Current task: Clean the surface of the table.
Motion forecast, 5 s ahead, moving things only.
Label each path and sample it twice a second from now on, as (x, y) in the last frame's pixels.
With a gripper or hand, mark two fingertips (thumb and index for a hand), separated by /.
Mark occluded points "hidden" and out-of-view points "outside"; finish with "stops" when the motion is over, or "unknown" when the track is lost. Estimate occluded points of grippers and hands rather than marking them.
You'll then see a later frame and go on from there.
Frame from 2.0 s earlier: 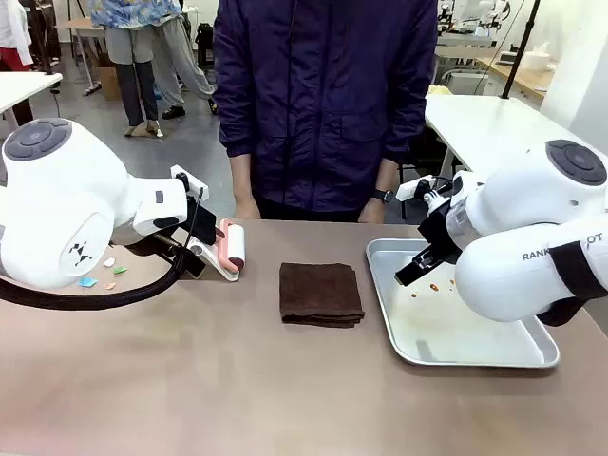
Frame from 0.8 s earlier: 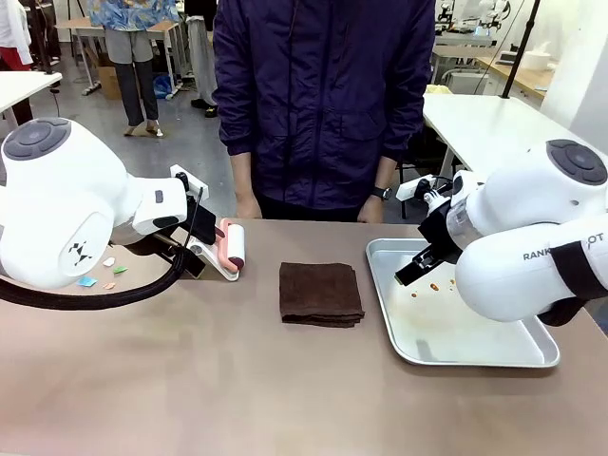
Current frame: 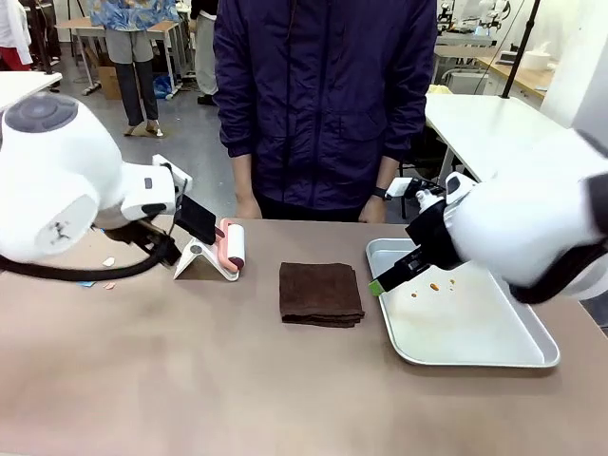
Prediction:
robot's left gripper: (173, 266)/(137, 243) (160, 239)/(116, 218) (158, 246)/(116, 224) (159, 245)/(116, 223) (179, 254)/(140, 237) (131, 226)/(119, 231) (20, 198)/(14, 223) (21, 179)/(18, 221) (19, 194)/(14, 239) (24, 192)/(18, 236) (56, 164)/(43, 207)
robot's right gripper: (402, 271)/(374, 287) (425, 276)/(401, 276) (411, 275)/(387, 278) (414, 275)/(390, 277) (421, 279)/(397, 274) (465, 262)/(452, 224) (574, 226)/(594, 174) (590, 252)/(606, 211) (582, 253)/(594, 214) (582, 254)/(594, 215) (558, 231)/(556, 199)

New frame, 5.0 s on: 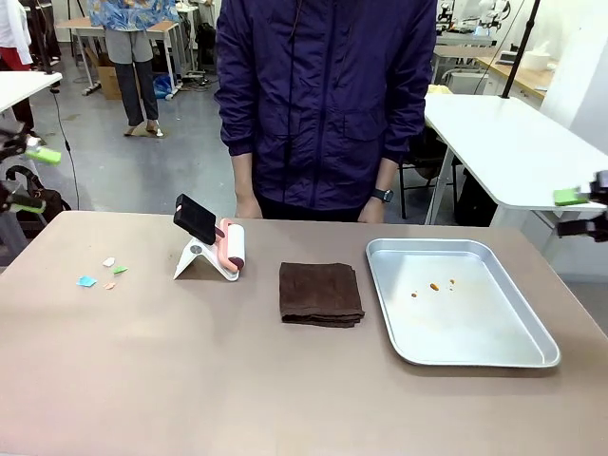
hand on the left: (259, 226)/(251, 237) (262, 226)/(254, 237) (276, 224)/(268, 235) (276, 223)/(268, 234) (260, 224)/(252, 235) (244, 225)/(236, 236) (253, 224)/(244, 235) (255, 222)/(247, 232) stops
hand on the right: (358, 229)/(365, 239) (361, 230)/(368, 240) (373, 225)/(380, 236) (377, 225)/(384, 236) (363, 226)/(370, 236) (349, 226)/(355, 237) (364, 225)/(370, 236) outside outside outside outside
robot's left gripper: (56, 164)/(43, 207) (123, 162)/(92, 200) (182, 191)/(146, 217) (184, 201)/(148, 225) (186, 200)/(152, 224) (189, 200)/(155, 224) (205, 200)/(173, 224) (214, 201)/(181, 224) (212, 204)/(179, 225) (210, 209)/(176, 230) (205, 221)/(198, 225)
robot's right gripper: (558, 231)/(556, 199) (443, 230)/(419, 210) (377, 255)/(338, 243) (375, 290)/(335, 282) (374, 280)/(333, 272) (373, 286)/(332, 281) (362, 287)/(321, 284) (356, 293)/(315, 289) (361, 292)/(321, 289) (364, 288)/(324, 285) (343, 292)/(339, 292)

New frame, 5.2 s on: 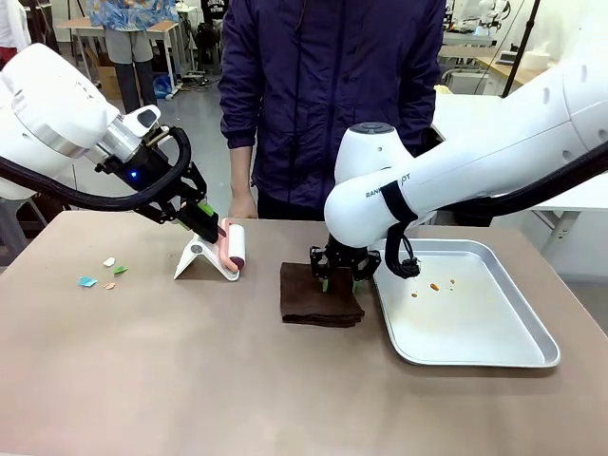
pink lint roller with black handle: (214, 233) (217, 231) (220, 227) (223, 221) (210, 207) (169, 192) (124, 182) (115, 178) (74, 149) hidden hidden
brown folded cloth: (320, 294) (319, 295) (319, 295) (319, 295) (316, 292) (318, 261) (333, 234) (340, 233) (394, 200) (474, 187) (536, 189)
robot's left gripper: (212, 215)/(194, 227) (213, 217)/(206, 222) (212, 218)/(206, 222) (213, 208)/(207, 213) (196, 198)/(191, 205) (157, 181)/(155, 189) (71, 165)/(73, 177) (77, 165)/(78, 177) (29, 141)/(33, 154) outside outside
robot's right gripper: (341, 291)/(335, 290) (337, 289)/(330, 288) (336, 289)/(331, 288) (336, 289)/(332, 288) (333, 284)/(329, 283) (307, 238)/(305, 234) (341, 204)/(340, 198) (340, 209)/(339, 203) (388, 178)/(389, 172) (503, 144)/(506, 138) (548, 171)/(550, 166)

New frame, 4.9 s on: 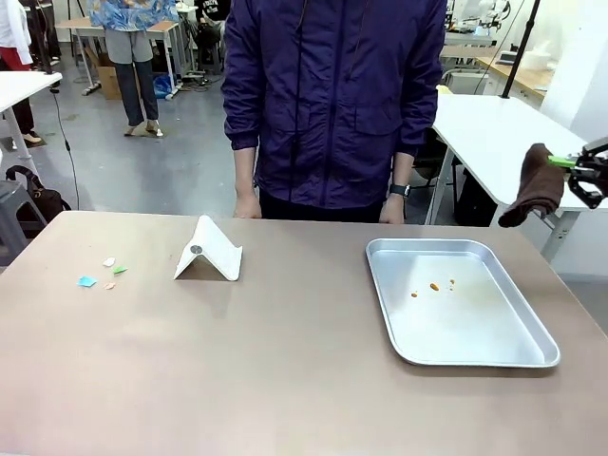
pink lint roller with black handle: hidden hidden hidden hidden hidden hidden hidden (7, 237) (19, 269) (28, 272) (49, 271)
hand on the left: (259, 219)/(251, 229) (259, 219)/(251, 229) (259, 219)/(250, 229) (250, 212)/(241, 222) (214, 182)/(195, 193) (185, 186)/(149, 197) (182, 185)/(146, 195) (181, 185)/(145, 194) (179, 183)/(143, 193) (175, 182)/(140, 192) (198, 196)/(174, 205)
hand on the right: (381, 223)/(388, 233) (381, 223)/(387, 233) (379, 223)/(386, 232) (378, 223)/(385, 232) (377, 222)/(384, 232) (378, 222)/(384, 232) (376, 222)/(383, 232) (375, 222)/(382, 231) (371, 222)/(378, 231) (365, 221)/(371, 230) (355, 220)/(363, 229)
robot's left gripper: outside outside outside outside outside outside outside outside outside outside (14, 262)/(9, 270)

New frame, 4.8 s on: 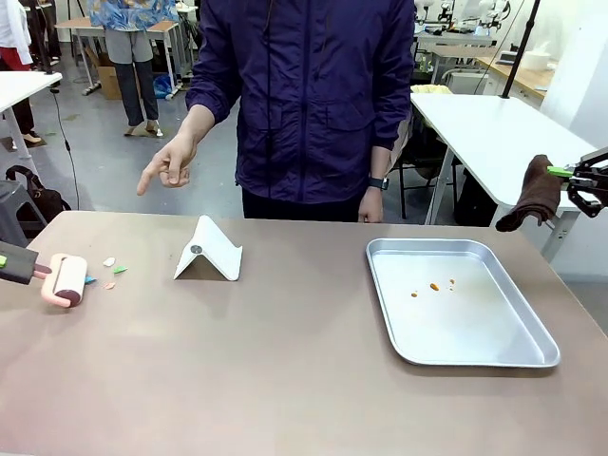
pink lint roller with black handle: (38, 272) (65, 269) (88, 266) (106, 263) (68, 222) (0, 169) hidden hidden hidden (16, 224) (47, 240)
blue paper scrap: (86, 281) hidden hidden (153, 265) (128, 222) (3, 168) hidden hidden hidden (58, 213) hidden
pink paper scrap: (109, 286) (109, 286) (125, 274) (141, 265) hidden hidden hidden hidden hidden hidden hidden
hand on the left: (173, 183)/(139, 194) (236, 215)/(227, 221) (230, 219)/(222, 228) (231, 228)/(223, 237) (224, 222)/(217, 232) (241, 222)/(233, 233) (260, 224)/(252, 234) (265, 223)/(256, 234) stops
hand on the right: (360, 220)/(367, 229) (349, 219)/(356, 229) (356, 222)/(364, 231) (363, 229)/(371, 238) (365, 225)/(372, 235) (366, 229)/(372, 239) (375, 228)/(382, 239) stops
robot's left gripper: outside (34, 260)/(30, 268) (68, 260)/(64, 267) (87, 259)/(82, 265) (39, 223)/(38, 232) outside outside outside outside outside (13, 238)/(11, 246)

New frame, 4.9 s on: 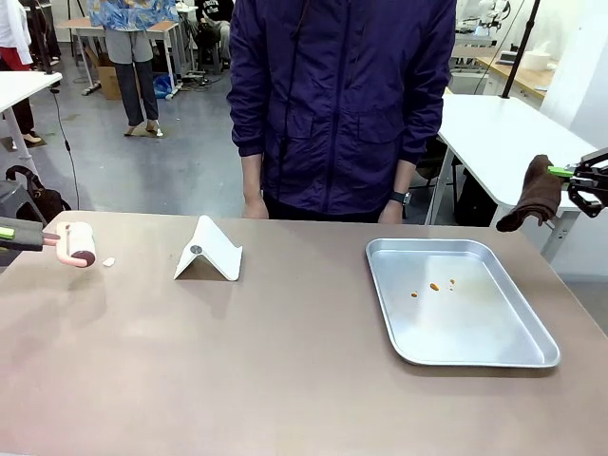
pink lint roller with black handle: (44, 240) (61, 240) (79, 239) (96, 238) (54, 187) (1, 200) (0, 270) stops
brown folded cloth: (533, 195) (533, 195) (533, 195) (533, 195) (533, 195) (533, 195) (533, 195) (533, 195) (533, 195) (527, 203) (512, 226)
blue paper scrap: hidden hidden hidden (121, 233) (114, 205) hidden hidden hidden hidden hidden hidden
robot's left gripper: (10, 236)/(8, 244) (22, 246)/(18, 254) (43, 245)/(40, 253) (74, 237)/(71, 245) (18, 164)/(20, 174) outside outside stops
robot's right gripper: (546, 177)/(548, 172) (546, 177)/(548, 172) (546, 177)/(548, 172) (546, 177)/(548, 172) (546, 177)/(548, 172) (546, 177)/(548, 172) (546, 177)/(548, 172) (546, 177)/(548, 172) (546, 177)/(548, 172) (543, 182)/(544, 177) (519, 209)/(518, 205)

